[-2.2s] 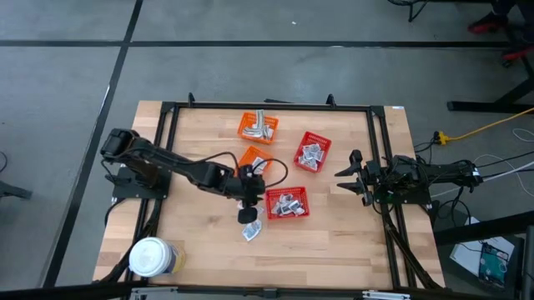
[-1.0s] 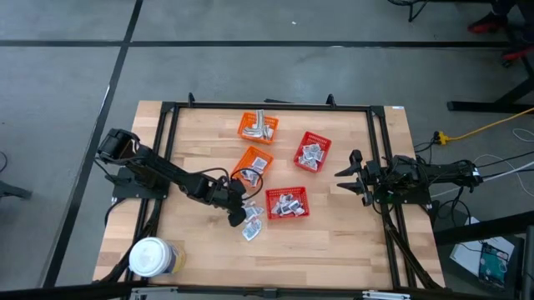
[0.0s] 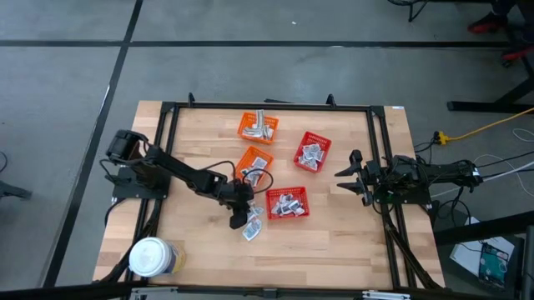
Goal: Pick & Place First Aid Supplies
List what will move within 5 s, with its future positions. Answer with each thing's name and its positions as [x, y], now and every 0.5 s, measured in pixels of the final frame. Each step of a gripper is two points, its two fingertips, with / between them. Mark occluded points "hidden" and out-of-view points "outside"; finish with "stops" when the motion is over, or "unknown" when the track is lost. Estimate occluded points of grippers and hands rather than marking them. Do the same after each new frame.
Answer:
white and blue wipe packet: [249, 214] [248, 216] [247, 216] [245, 216] [244, 216] [244, 216] [244, 213] [245, 230] [257, 217] [268, 204] [277, 193]
robot's left gripper: [250, 209]/[251, 212] [248, 212]/[248, 213] [247, 212]/[247, 212] [241, 216]/[241, 217] [240, 210]/[241, 217] [239, 210]/[241, 217] [240, 209]/[240, 210] [242, 227]/[242, 227] [248, 231]/[248, 231] [263, 212]/[263, 212] [273, 192]/[273, 192]

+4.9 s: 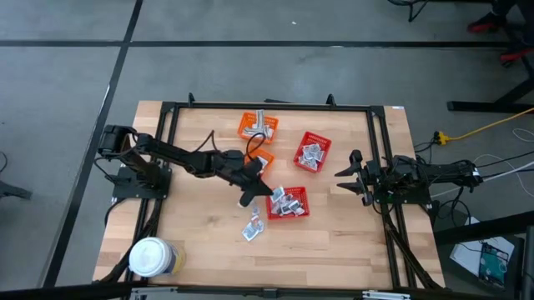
white and blue wipe packet: [277, 194] [277, 185] [278, 180] [279, 188] [279, 198] [279, 207] stops
robot's left gripper: [273, 194]/[273, 194] [272, 184]/[272, 184] [274, 179]/[274, 179] [281, 188]/[281, 188] [282, 203]/[282, 203] [273, 204]/[273, 204] [277, 198]/[277, 204] [260, 217]/[259, 224] [250, 226]/[250, 233] [253, 228]/[253, 235] [254, 227]/[255, 234]

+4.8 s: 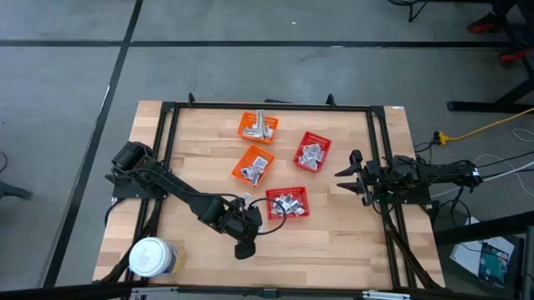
robot's left gripper: [253, 228]/[254, 235] [256, 235]/[258, 242] [256, 236]/[260, 242] [255, 239]/[258, 245] [252, 240]/[256, 246] [244, 228]/[248, 233] [245, 227]/[249, 232] [248, 231]/[248, 231] [264, 229]/[264, 229] [287, 192]/[287, 192] [285, 153]/[285, 153]

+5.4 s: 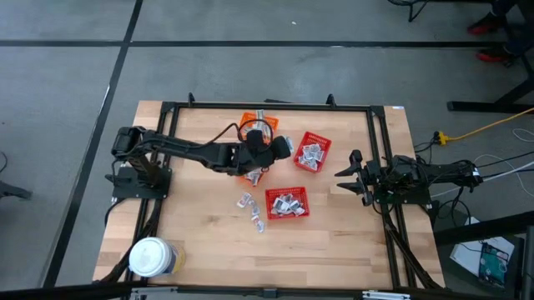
white and blue wipe packet: [287, 145] [288, 147] [290, 150] [297, 158] [298, 149] [296, 135] [296, 140] [300, 172] [301, 193] [298, 197] [296, 202]
robot's left gripper: [286, 146]/[286, 146] [285, 148]/[285, 148] [287, 154]/[288, 154] [297, 159]/[297, 159] [294, 149]/[294, 149] [292, 137]/[292, 137] [293, 125]/[294, 125] [300, 146]/[300, 146] [291, 198]/[291, 198] [292, 187]/[292, 187] [295, 199]/[295, 199]

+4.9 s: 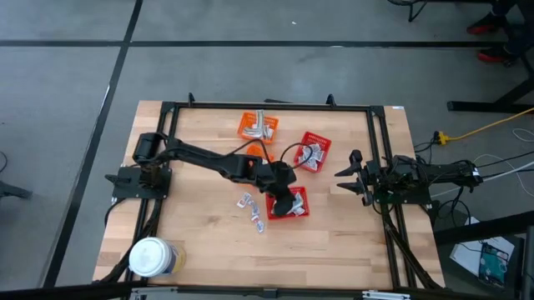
white and blue wipe packet: [296, 201] [293, 208] [292, 208] stops
robot's left gripper: [295, 199]/[295, 200] [286, 199]/[290, 202] [278, 214]/[284, 216] [272, 232]/[279, 232] [265, 226]/[271, 229] [258, 228]/[257, 235] [261, 227]/[258, 233] [262, 228]/[259, 234] [258, 236]/[258, 236] [260, 240]/[260, 240] [262, 237]/[262, 237]

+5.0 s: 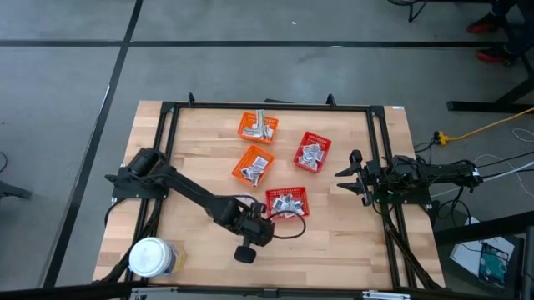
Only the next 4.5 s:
robot's left gripper: [262, 237]/[262, 237] [269, 236]/[269, 236] [287, 239]/[287, 239] [303, 225]/[303, 225] [318, 174]/[318, 174] [314, 150]/[314, 150] [317, 158]/[318, 159] [317, 158]/[319, 164] [300, 165]/[301, 172] [263, 182]/[265, 189]

